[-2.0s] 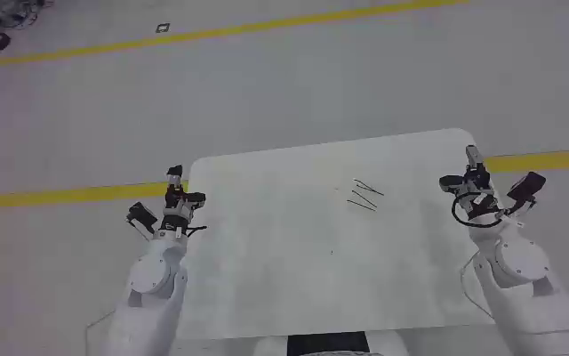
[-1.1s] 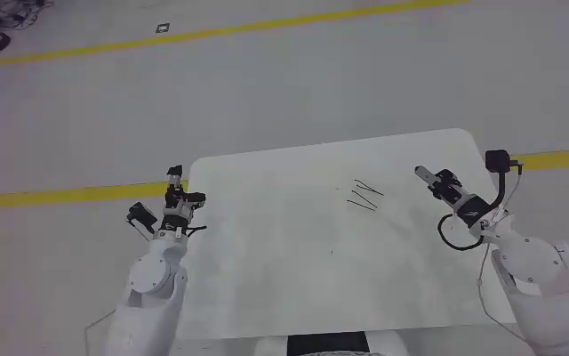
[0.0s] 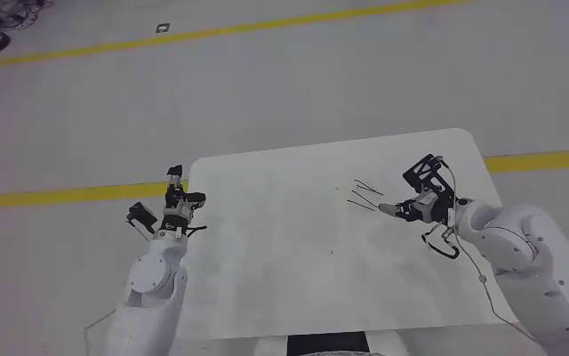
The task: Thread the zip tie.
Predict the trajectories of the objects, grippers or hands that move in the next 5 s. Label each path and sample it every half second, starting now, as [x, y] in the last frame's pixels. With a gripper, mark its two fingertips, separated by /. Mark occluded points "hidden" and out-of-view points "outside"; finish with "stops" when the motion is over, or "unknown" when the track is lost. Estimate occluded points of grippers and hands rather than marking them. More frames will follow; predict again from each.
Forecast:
left gripper: [177, 167]/[202, 198] [177, 167]/[202, 198] [177, 167]/[202, 198] [177, 167]/[202, 198] [177, 167]/[202, 198] [191, 165]/[213, 195] [219, 162]/[234, 192] [227, 162]/[242, 192] stops
right gripper: [379, 206]/[399, 208] [367, 210]/[387, 210] [353, 215]/[370, 206] [351, 212]/[369, 203] [351, 212]/[369, 203] [351, 212]/[369, 203] [352, 211]/[369, 203] [352, 211]/[369, 201] [351, 210]/[367, 200] [354, 209]/[366, 198] [360, 205]/[364, 193]

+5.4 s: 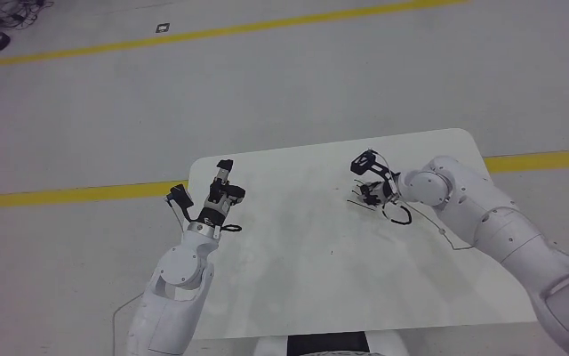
black zip tie: [365, 198] [363, 199] [362, 199] [362, 199] [363, 196] [356, 191] [346, 206] [342, 216] [341, 213] [339, 209] [337, 208]
right gripper: [365, 201]/[363, 189] [362, 199]/[361, 190] [360, 198]/[359, 192] [359, 197]/[357, 193] [358, 190]/[357, 187] [352, 184]/[351, 181] [340, 197]/[340, 194] [336, 206]/[336, 202] [336, 202]/[337, 199] [336, 198]/[337, 196] [335, 198]/[335, 195]

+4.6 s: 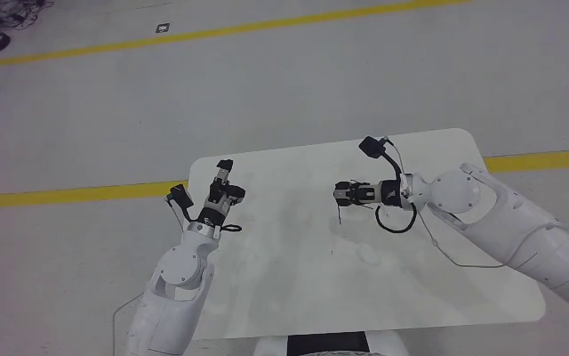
black zip tie: [339, 208] [336, 208] [334, 208] [328, 199] [321, 187] [316, 176] [313, 175] [308, 178] [303, 180] stops
left gripper: [227, 162]/[242, 192] [232, 162]/[242, 189] [236, 161]/[242, 186] [252, 162]/[246, 182] [272, 164]/[255, 178] [283, 163]/[264, 178] [293, 169]/[286, 190] [297, 172]/[295, 193] [300, 174]/[300, 192] stops
right gripper: [336, 198]/[337, 195] [334, 198]/[335, 195] [332, 198]/[333, 195] [328, 190]/[329, 189] [322, 179]/[323, 181] [317, 171]/[318, 173] [314, 171]/[315, 173] [311, 172]/[312, 175] [307, 173]/[308, 176] stops

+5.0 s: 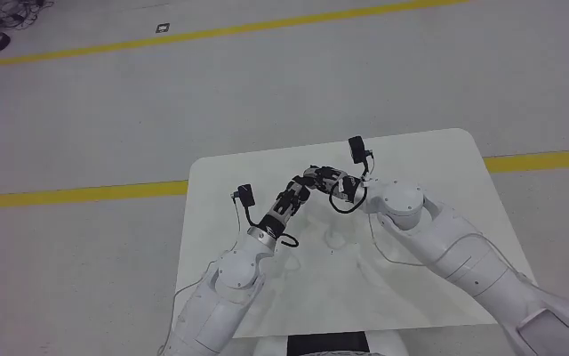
black zip tie: [300, 182] [299, 182] [296, 182] [295, 182] [292, 184] [292, 190] [293, 193] [293, 195] stops
left gripper: [300, 178]/[300, 190] [297, 182]/[299, 185] [293, 184]/[295, 186] [289, 186]/[291, 188] [286, 189]/[288, 191] [286, 194]/[288, 196] [286, 196]/[288, 198] stops
right gripper: [304, 174]/[305, 177] [304, 174]/[305, 177] [311, 163]/[316, 180] [328, 153]/[338, 180] [330, 155]/[346, 173] [322, 178]/[340, 186] [329, 174]/[332, 196] [340, 162]/[323, 203] [336, 158]/[323, 201] [325, 162]/[318, 206] [317, 168]/[313, 200]

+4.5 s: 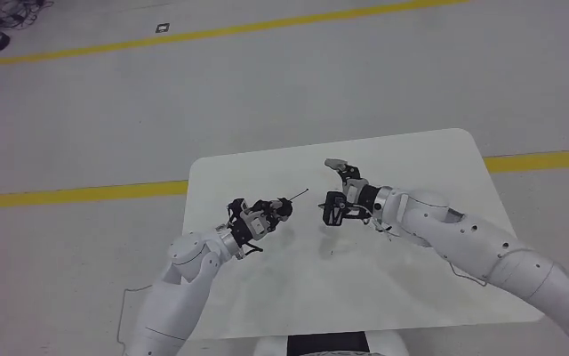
black zip tie: [293, 198] [293, 198] [293, 198] [293, 198] [294, 197] [294, 197] [294, 197] [294, 197] [295, 194] [297, 189] [299, 184]
left gripper: [288, 200]/[290, 202] [288, 200]/[290, 202] [288, 200]/[290, 202] [288, 200]/[290, 202] [288, 200]/[290, 202] [288, 200]/[290, 202] [286, 196]/[291, 206] [283, 187]/[293, 214] [280, 184]/[292, 218] stops
right gripper: [325, 162]/[318, 206] [317, 168]/[313, 200] [309, 174]/[308, 194] [302, 180]/[304, 189] [302, 183]/[304, 190] [302, 187]/[304, 190] [303, 190]/[305, 192] [305, 194]/[307, 195] [306, 193]/[307, 195] [305, 190]/[307, 192] [305, 187]/[306, 190]

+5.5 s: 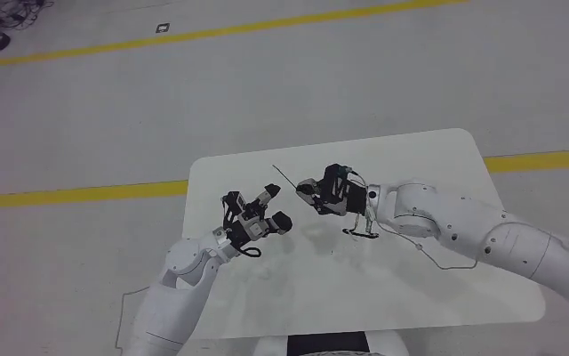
black zip tie: [287, 179] [291, 182] [295, 186] [299, 190] [300, 190] [301, 191] [302, 191] [302, 191] [302, 195] [302, 207] [314, 201]
left gripper: [277, 186]/[288, 220] [277, 186]/[288, 219] [277, 185]/[288, 219] [277, 185]/[288, 218] [277, 187]/[287, 219] [276, 190]/[287, 220] [276, 191]/[286, 221] [276, 191]/[286, 221] [276, 190]/[286, 219] [276, 196]/[285, 220] [270, 196]/[280, 219]
right gripper: [297, 187]/[297, 190] [301, 192]/[300, 196] [304, 198]/[303, 201] [308, 203]/[307, 206] [309, 204]/[308, 207] [310, 205]/[309, 208] [310, 206]/[309, 209] [310, 206]/[309, 209] [310, 209]/[309, 213] [311, 220]/[310, 223] [324, 212]/[323, 215]

